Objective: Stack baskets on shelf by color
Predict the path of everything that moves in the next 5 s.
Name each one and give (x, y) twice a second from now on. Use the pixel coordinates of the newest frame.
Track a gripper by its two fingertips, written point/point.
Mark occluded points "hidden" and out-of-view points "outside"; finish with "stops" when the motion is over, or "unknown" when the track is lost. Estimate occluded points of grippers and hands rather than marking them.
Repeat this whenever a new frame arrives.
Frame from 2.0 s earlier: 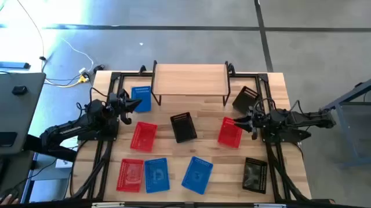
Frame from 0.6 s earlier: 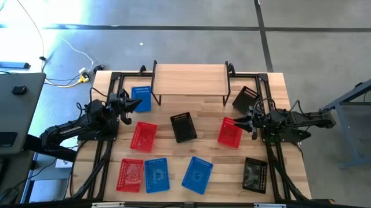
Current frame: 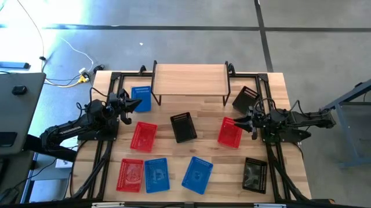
robot's right gripper: (233, 124)/(233, 121) (233, 124)/(233, 121) (233, 124)/(233, 121) (233, 121)/(233, 119) (235, 118)/(234, 117) (233, 115)/(233, 115) (232, 121)/(234, 121) (237, 129)/(241, 130) (239, 134)/(243, 134) (237, 137)/(241, 137) (237, 139)/(241, 139)

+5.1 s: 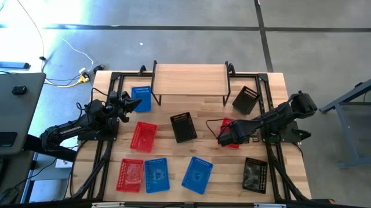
red plastic basket: (230, 133) (224, 126) (218, 120) (213, 109) (215, 84) (216, 72) (216, 73) (215, 76) stops
robot's right gripper: (238, 140)/(241, 140) (237, 139)/(237, 139) (228, 133)/(228, 133) (222, 111)/(222, 111) (224, 85)/(224, 85) (224, 76)/(224, 76) (224, 83)/(224, 83) (223, 82)/(223, 82) (221, 79)/(224, 80) (224, 69)/(227, 69) (223, 58)/(226, 58)

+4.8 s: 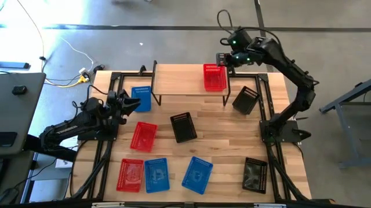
blue plastic basket: (141, 99) (141, 99) (141, 99) (141, 99) (141, 99) (141, 99) (141, 99) (141, 99) (141, 100) (137, 100) (135, 94)
robot's left gripper: (141, 100)/(141, 104) (141, 102)/(142, 106) (141, 103)/(142, 108) (136, 105)/(137, 110) (139, 110)/(139, 115) (140, 109)/(139, 114) (140, 107)/(140, 112) (139, 110)/(139, 113) (138, 112)/(138, 113) (133, 111)/(133, 112) (132, 106)/(132, 106)

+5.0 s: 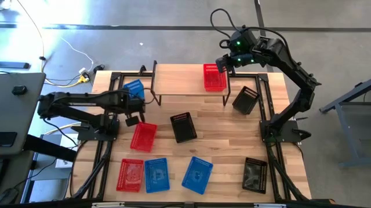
blue plastic basket: (135, 94) (144, 87) (152, 81) (161, 75) (163, 76) stops
robot's left gripper: (132, 106)/(132, 106) (133, 95)/(133, 95) (145, 86)/(145, 87) (156, 88)/(156, 88) (159, 90)/(160, 91) (161, 89)/(161, 90) (162, 87)/(163, 89) (163, 89)/(164, 92) (156, 90)/(157, 95) (151, 94)/(152, 99) (148, 101)/(149, 107)
robot's right gripper: (220, 62)/(223, 61) (221, 62)/(223, 61) (221, 62)/(223, 61) (221, 62)/(223, 61) (221, 62)/(223, 61) (222, 63)/(224, 62) (222, 63)/(225, 62) (222, 65)/(224, 63) (214, 79)/(217, 77) (210, 98)/(212, 96) (198, 118)/(199, 115)

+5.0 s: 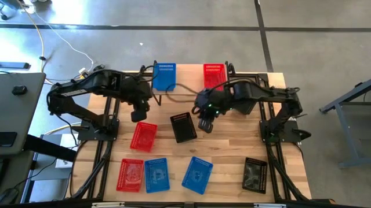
black plastic basket: (183, 127) (183, 127) (183, 127) (183, 127) (184, 128) (185, 129) (186, 130) (185, 130) (181, 115) (183, 85) (187, 78)
robot's left gripper: (148, 101)/(149, 107) (145, 107)/(146, 112) (139, 113)/(140, 119) (135, 113)/(137, 118) stops
robot's right gripper: (198, 118)/(199, 115) (192, 133)/(191, 127) (189, 140)/(188, 134) (189, 145)/(188, 139) (189, 144)/(188, 141) (190, 142)/(190, 142) (190, 143)/(190, 143) (189, 142)/(189, 142) (187, 129)/(187, 129) (189, 98)/(189, 98) (189, 92)/(189, 92)

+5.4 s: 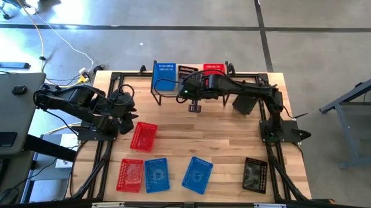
robot's left gripper: (136, 111)/(138, 116) (136, 111)/(138, 116) (136, 112)/(138, 118) (136, 114)/(137, 119) (137, 120)/(138, 125) (143, 134)/(144, 141) (144, 156)/(144, 164) (146, 172)/(146, 180) (151, 182)/(151, 190) (154, 187)/(154, 195) (154, 187)/(154, 195)
robot's right gripper: (190, 92)/(190, 92) (192, 88)/(192, 88) (191, 88)/(191, 87) (189, 89)/(190, 86) (187, 84)/(188, 81) (183, 89)/(185, 87) (183, 97)/(185, 94) (184, 99)/(185, 96) stops

